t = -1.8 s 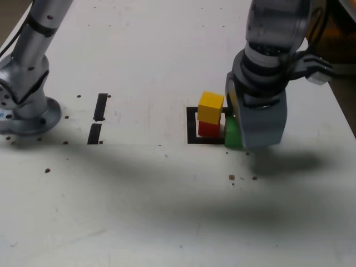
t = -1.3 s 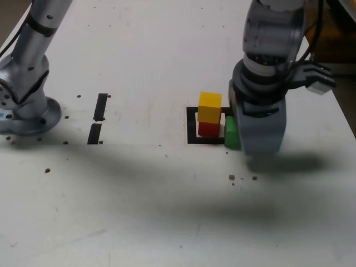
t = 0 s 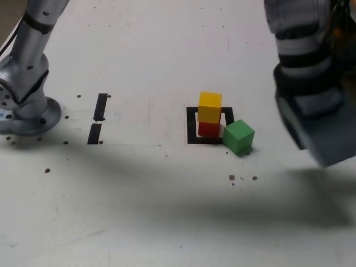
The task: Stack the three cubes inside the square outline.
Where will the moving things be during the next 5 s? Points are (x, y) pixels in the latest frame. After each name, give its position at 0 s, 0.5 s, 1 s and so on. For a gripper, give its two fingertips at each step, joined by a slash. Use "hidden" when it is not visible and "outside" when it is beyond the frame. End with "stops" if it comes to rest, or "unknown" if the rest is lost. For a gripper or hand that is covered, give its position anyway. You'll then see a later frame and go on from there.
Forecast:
gripper: (340, 189)/(310, 150) outside/(345, 130) outside/(326, 111) outside/(289, 80) (269, 107)/(210, 102) (278, 124)/(221, 120) (287, 130)/(233, 133) (281, 133)/(233, 141) (270, 131)/(228, 139) (271, 141)/(229, 149) (272, 144)/(233, 152)

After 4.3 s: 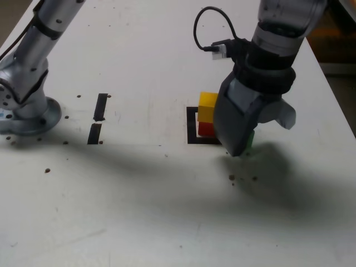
green cube: (239, 137) hidden hidden hidden hidden (270, 91) (213, 73) (199, 80) (203, 83) (211, 87) (214, 90)
gripper: (270, 139)/(228, 146) (272, 145)/(232, 152) (269, 145)/(234, 152) (249, 148)/(239, 151) (259, 143)/(256, 144) (266, 124)/(262, 124) (209, 85)/(204, 84) (180, 104)/(175, 103) (205, 105)/(187, 100) (232, 108)/(196, 100) (239, 111)/(192, 99)

